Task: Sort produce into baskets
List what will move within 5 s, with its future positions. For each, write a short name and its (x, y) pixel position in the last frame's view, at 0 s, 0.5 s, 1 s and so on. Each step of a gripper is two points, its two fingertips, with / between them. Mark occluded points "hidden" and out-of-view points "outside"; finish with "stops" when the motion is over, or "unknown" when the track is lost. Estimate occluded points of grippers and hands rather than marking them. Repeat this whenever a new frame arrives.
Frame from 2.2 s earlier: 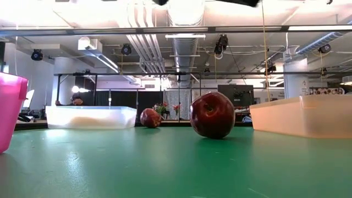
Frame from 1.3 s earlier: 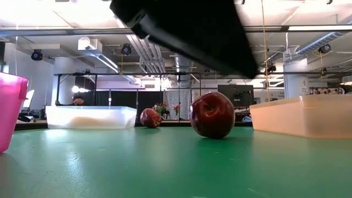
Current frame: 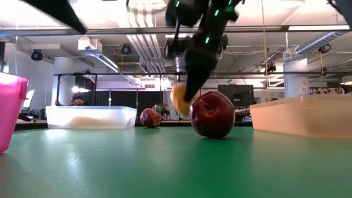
yellow lemon: (184, 99) (163, 117) (149, 119) (149, 120) (148, 116) (143, 100) (120, 102) (97, 103) hidden hidden hidden
robot's left gripper: (85, 30)/(87, 33) (100, 64)/(100, 64) (127, 90)/(132, 85) (143, 109)/(158, 109) (146, 133)/(163, 135) (144, 97)/(154, 100) (99, 93)/(108, 97) (90, 113)/(100, 116) (84, 114)/(98, 118) (101, 97)/(113, 99) (160, 63)/(165, 54)
robot's right gripper: (187, 102)/(188, 101) (173, 119)/(175, 116) (192, 80)/(193, 82) (234, 40)/(232, 52) (262, 50)/(258, 63) (268, 53)/(265, 67) (279, 46)/(269, 69) (283, 41)/(273, 68) (298, 31)/(283, 65) (312, 28)/(288, 65) (299, 34)/(273, 64)

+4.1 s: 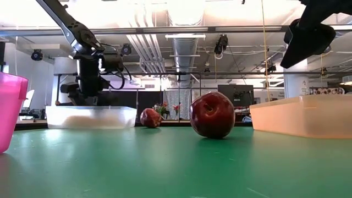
dark red apple: (212, 115) (212, 115) (212, 115) (212, 115) (210, 115) (208, 114) (187, 88) (154, 44) hidden hidden hidden
robot's left gripper: (84, 113)/(98, 118) (115, 92)/(127, 90) (167, 65)/(174, 55) (184, 98)/(192, 91) (175, 113)/(185, 106) (182, 121)/(198, 115) (206, 121)/(228, 125) (176, 73)/(185, 74) outside outside outside
robot's right gripper: (299, 30)/(284, 65) (313, 29)/(287, 64) (289, 39)/(267, 64) (232, 90)/(235, 86) (223, 122)/(227, 112) (198, 104)/(205, 100) (208, 106)/(212, 100) (234, 40)/(235, 46) (246, 43)/(250, 57) outside/(307, 36) outside

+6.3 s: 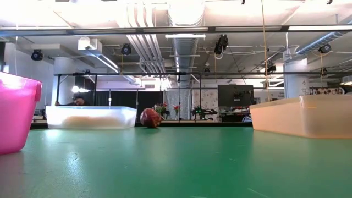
dark red apple: hidden hidden hidden hidden hidden (243, 113) (207, 117) (201, 117) (201, 117) (211, 116) (228, 116)
robot's left gripper: outside outside outside outside outside (140, 58)/outside (129, 69)/(129, 45) (159, 91)/(169, 81) (175, 103)/(188, 102) (188, 104)/(195, 111) (225, 124)/(244, 137)
robot's right gripper: outside outside outside outside (301, 49)/(297, 80) (219, 137)/(222, 133) (189, 133)/(196, 129) (221, 101)/(218, 102) (275, 59)/(258, 75) outside/(320, 61) outside/(329, 61)

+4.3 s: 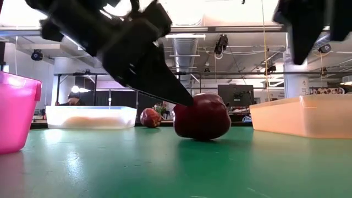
dark red apple: (202, 117) (222, 115) (235, 110) (182, 61) (95, 3) hidden hidden hidden hidden hidden hidden
robot's left gripper: (184, 104)/(192, 105) (206, 124)/(218, 136) (241, 128)/(266, 142) (236, 78)/(254, 75) (16, 43)/outside outside (7, 44)/outside outside outside outside (5, 78)/outside
robot's right gripper: (335, 43)/(300, 65) outside/(333, 57) outside/(324, 70) outside/(319, 68) (305, 40)/(267, 65) (283, 1)/(265, 52) outside/(284, 35) outside/(278, 34) outside/(269, 35) outside/(260, 37) outside/(234, 32)

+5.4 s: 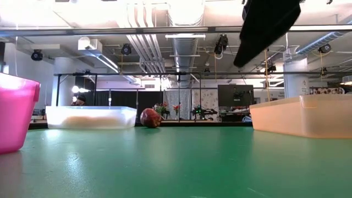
mottled red apple: (151, 118) (151, 118) (151, 118) (151, 118) (151, 118) (151, 118) (151, 118) (151, 118) (155, 118) (159, 118) (171, 116)
translucent white bin: (91, 117) (91, 117) (91, 117) (91, 117) (91, 117) (91, 117) (91, 117) (91, 117) (85, 112) (84, 113) (84, 114)
robot's left gripper: outside outside (22, 51)/outside (143, 79)/(153, 84) (149, 106)/(166, 105) (151, 99)/(169, 95) (142, 104)/(162, 99) (140, 106)/(160, 101) (146, 122)/(165, 116) (149, 117)/(169, 112) (162, 120)/(180, 119)
robot's right gripper: (245, 40)/(238, 64) (251, 40)/(243, 70) outside/(244, 31) (299, 45)/(264, 65) (308, 95)/(279, 80) (286, 56)/(268, 53) (278, 14)/(264, 25) (258, 6)/(252, 16) (246, 8)/(241, 17) (245, 9)/(242, 18) (248, 11)/(244, 20)

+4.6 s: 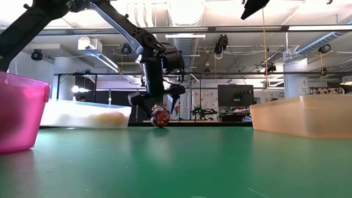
mottled red apple: (160, 118) (175, 115) (172, 85) (103, 26) (12, 0) hidden hidden hidden hidden hidden hidden
translucent white bin: (84, 114) (84, 114) (84, 114) (84, 114) (84, 114) (84, 114) (84, 114) (84, 114) (84, 114) (89, 115) (95, 116)
robot's left gripper: (151, 119)/(170, 114) (166, 120)/(182, 120) (165, 91)/(182, 95) (114, 54)/(131, 47) outside outside outside (90, 79)/(98, 85) (98, 99)/(111, 106) (123, 105)/(135, 111) (147, 86)/(161, 89)
robot's right gripper: (245, 10)/(242, 19) (251, 12)/(246, 21) outside outside outside outside outside/(237, 6) outside/(243, 1) outside/(245, 4) outside/(243, 9) outside/(242, 8)

